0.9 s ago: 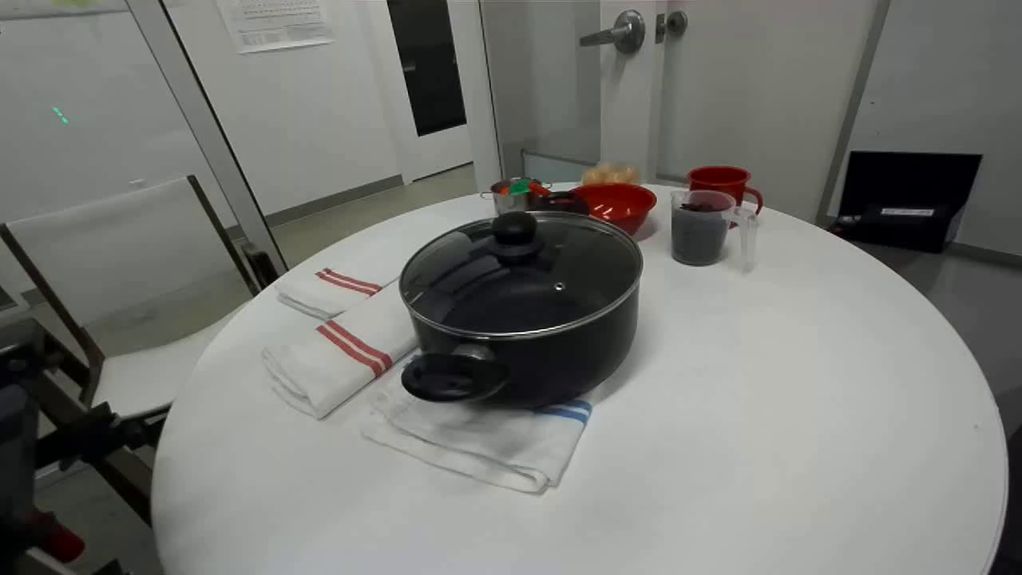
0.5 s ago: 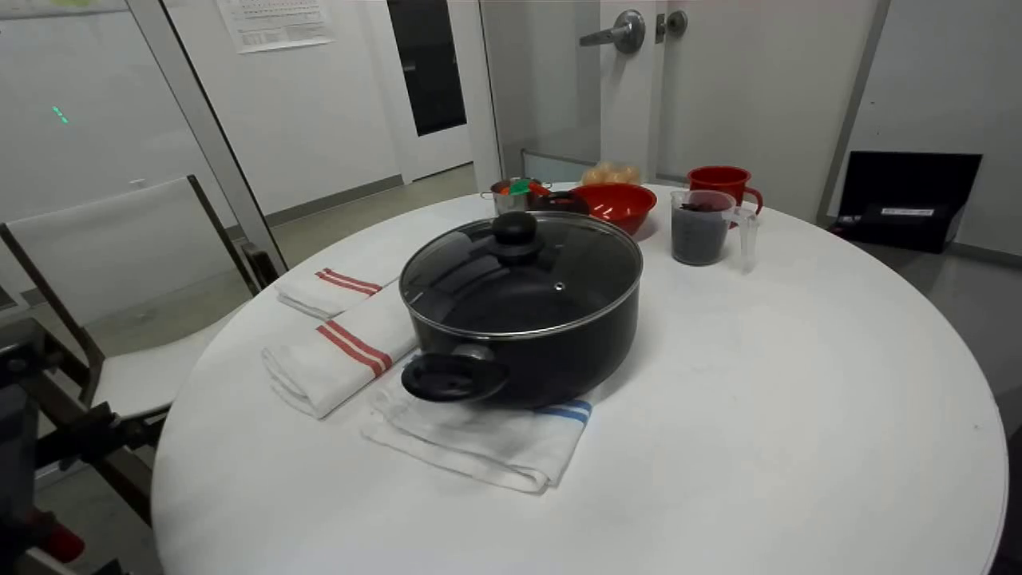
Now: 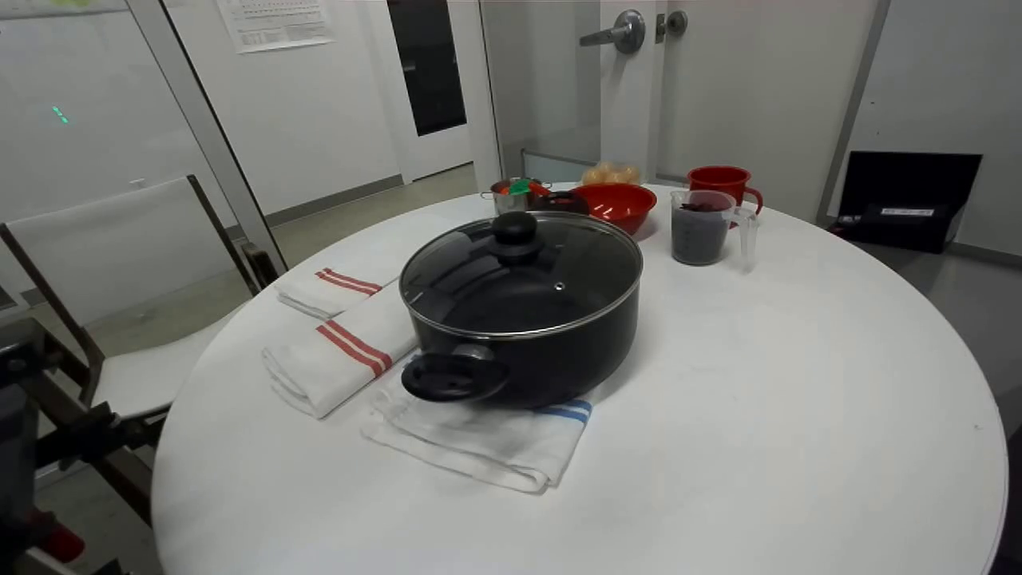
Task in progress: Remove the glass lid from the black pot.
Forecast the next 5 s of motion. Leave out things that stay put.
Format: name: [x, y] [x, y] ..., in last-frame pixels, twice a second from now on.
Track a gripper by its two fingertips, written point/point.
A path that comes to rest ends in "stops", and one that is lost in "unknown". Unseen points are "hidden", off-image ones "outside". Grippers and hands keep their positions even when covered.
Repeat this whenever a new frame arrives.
glass lid with black knob: [521, 273] [521, 273] [521, 273] [521, 273] [521, 273] [521, 273] [521, 273] [523, 273] [527, 273] [528, 257] [516, 193]
gripper: outside outside/[105, 2] [379, 79]/[298, 88] [487, 147]/[400, 145] [520, 208]/[440, 200] [544, 240]/[467, 231] [564, 241]/[487, 233] [559, 244]/[493, 236] [541, 240]/[501, 236] [543, 227]/[502, 223] [533, 153]/[490, 156]

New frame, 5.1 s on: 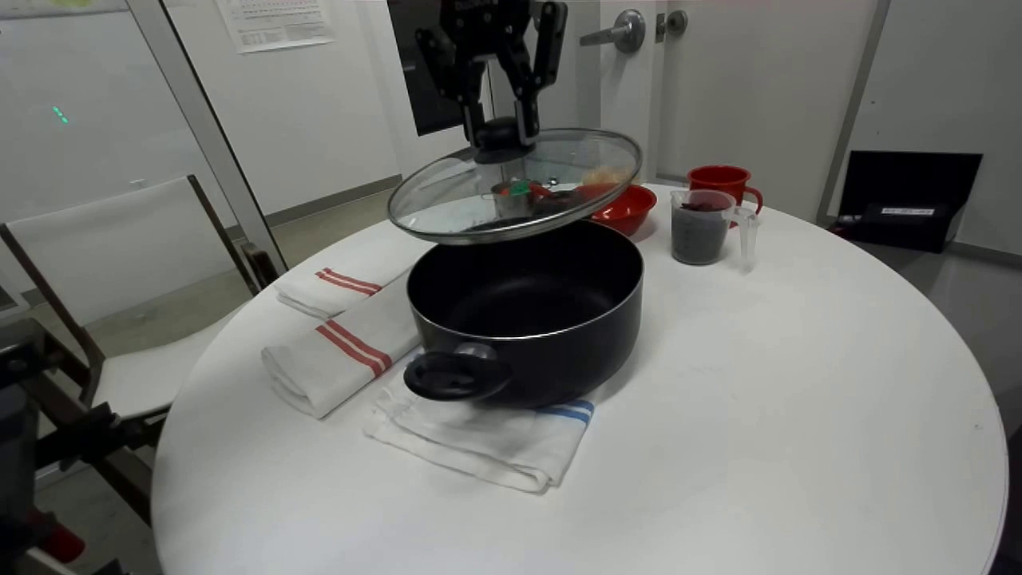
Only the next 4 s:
glass lid with black knob: [514, 184] [454, 160] [390, 164] [360, 199] [378, 229] [395, 260] [404, 266] stops
gripper: [528, 146]/[485, 149] [469, 124]/[431, 129] [407, 134]/[371, 138] [377, 174]/[344, 178] [389, 219]/[359, 224] [408, 236]/[379, 244] [422, 238]/[386, 248] [431, 209]/[377, 226] [419, 180]/[363, 196]

